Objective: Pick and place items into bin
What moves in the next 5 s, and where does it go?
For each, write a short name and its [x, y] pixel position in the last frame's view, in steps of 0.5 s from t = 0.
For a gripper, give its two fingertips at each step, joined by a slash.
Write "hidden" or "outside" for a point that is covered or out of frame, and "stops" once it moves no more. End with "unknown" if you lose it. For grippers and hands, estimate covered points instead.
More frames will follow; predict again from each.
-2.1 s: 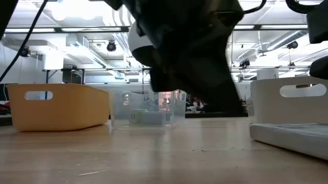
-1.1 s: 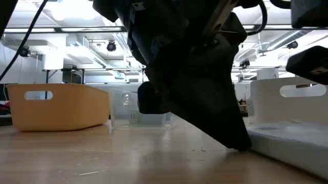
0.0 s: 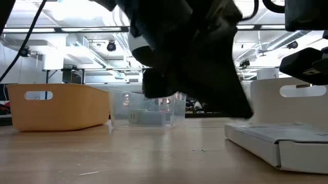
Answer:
white card reader box: [287, 144] [277, 145] [266, 146] [266, 146] [266, 145] [265, 129] [237, 104] [226, 95] [238, 97] stops
robot's left gripper: [253, 113]/[253, 113] [227, 141]/[227, 141] [207, 108]/[207, 108] [209, 126]/[209, 126] [211, 126]/[211, 126] [201, 140]/[201, 140] [202, 145]/[202, 145] [205, 133]/[205, 133] stops
robot's right gripper: outside outside outside/[323, 142] outside/[314, 138] outside/[305, 140] [325, 138]/[299, 135] [264, 114]/[251, 115] [259, 108]/[247, 110] [238, 90]/[224, 92] [231, 92]/[216, 87] [226, 80]/[211, 77]

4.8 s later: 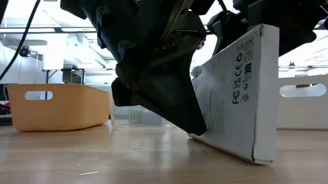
white card reader box: [236, 95] [244, 96] [248, 99] [255, 99] [262, 98] [268, 97] [276, 96] [284, 95] [286, 94] [289, 95] [291, 96]
robot's left gripper: [207, 131]/[207, 131] [213, 111]/[213, 111] [212, 92]/[212, 92] [214, 83]/[214, 83] [218, 77]/[218, 77] [226, 71]/[226, 71] [239, 78]/[239, 78] [241, 77]/[241, 77] [242, 76]/[242, 76] [243, 76]/[243, 76] [244, 81]/[244, 81]
robot's right gripper: [225, 80]/[210, 77] [231, 80]/[213, 76] [240, 81]/[220, 77] [246, 79]/[226, 76] [256, 80]/[237, 77] [270, 85]/[248, 81] [270, 81]/[248, 77] [276, 83]/[245, 74] [277, 76]/[246, 68] [276, 80]/[243, 70] [275, 79]/[242, 68]

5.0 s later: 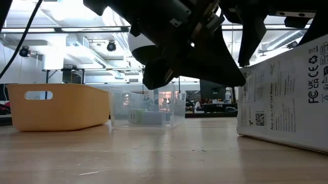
white card reader box: [291, 96] [295, 100] [289, 101] [258, 77] [256, 47] [286, 55] [289, 73] [283, 78] hidden hidden hidden
white plastic bin: [293, 102] [293, 102] [293, 102] [293, 102] [293, 102] [293, 102] [294, 102] [295, 102] [297, 102] [299, 102] [300, 102]
robot's left gripper: [244, 81]/[244, 81] [240, 88]/[240, 88] [236, 78]/[236, 78] [197, 56]/[197, 56] [156, 43]/[156, 43] [158, 45]/[158, 45] [151, 57]/[151, 57] [149, 60]/[149, 60] [151, 64]/[151, 64] [151, 66]/[151, 66] [153, 68]/[153, 68]
robot's right gripper: [275, 79]/[242, 68] [301, 86]/[257, 75] [290, 93]/[257, 84] [273, 75]/[267, 74] [243, 32]/[244, 34] [290, 47]/[292, 48] [282, 66]/[285, 67] [287, 85]/[291, 85] [289, 91]/[305, 93] [304, 82]/outside [327, 63]/outside

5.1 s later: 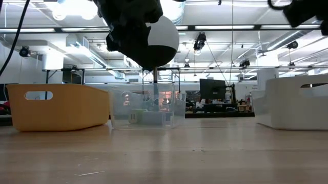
robot's left gripper: [153, 68]/[153, 68] [175, 52]/[175, 52] [176, 49]/[176, 49] [178, 35]/[178, 35] [182, 27]/[182, 27] [182, 26]/[182, 26] [180, 25]/[180, 25] [174, 23]/[174, 23] [170, 22]/[170, 22] [165, 33]/[165, 33] [153, 86]/[153, 86]
robot's right gripper: outside outside outside outside outside outside outside outside [288, 80]/[288, 80] outside [286, 108]/[286, 108]

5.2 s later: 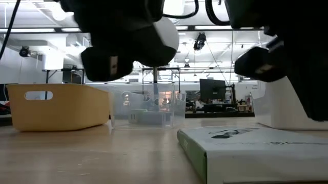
white and green Acer box: [259, 152] [259, 152] [259, 152] [260, 135] [261, 118] [230, 104] [204, 94] [207, 107] [246, 150] [246, 151] [241, 151]
robot's left gripper: [172, 62]/[172, 62] [224, 109]/[224, 109] [199, 122]/[199, 122] [204, 139]/[204, 139] [186, 161]/[186, 161] [182, 164]/[182, 164] [192, 138]/[192, 138] [198, 123]/[198, 123] [206, 100]/[206, 100] [206, 102]/[206, 102] [205, 138]/[205, 138]
robot's right gripper: [321, 121]/[321, 121] [324, 128]/[324, 128] [310, 132]/[310, 133] [316, 135]/[316, 135] outside [255, 115]/[242, 117] [228, 75]/[207, 73] [213, 72]/[195, 65] [216, 71]/[198, 67] outside outside

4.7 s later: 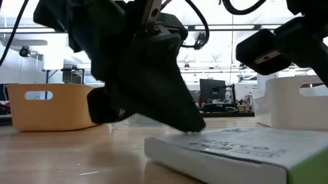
white and green Acer box: [246, 151] [238, 150] [232, 149] [231, 148] [237, 148] [246, 148] [247, 148] [245, 148] [247, 148] [258, 146] [260, 145]
robot's left gripper: [206, 126]/[206, 126] [191, 147]/[191, 147] [182, 151]/[182, 151] [181, 154]/[181, 154] [189, 150]/[189, 150] [210, 135]/[210, 135] [225, 122]/[225, 122] [221, 96]/[221, 96] [185, 120]/[185, 120] [185, 136]/[185, 136] [183, 146]/[183, 146]
robot's right gripper: outside outside/[306, 99] outside/[293, 123] [301, 126]/[266, 114] outside/[281, 111] outside/[292, 131] [271, 118]/[242, 95] [254, 101]/[235, 88] [320, 137]/[291, 134] [278, 128]/[262, 127] [264, 113]/[250, 114]

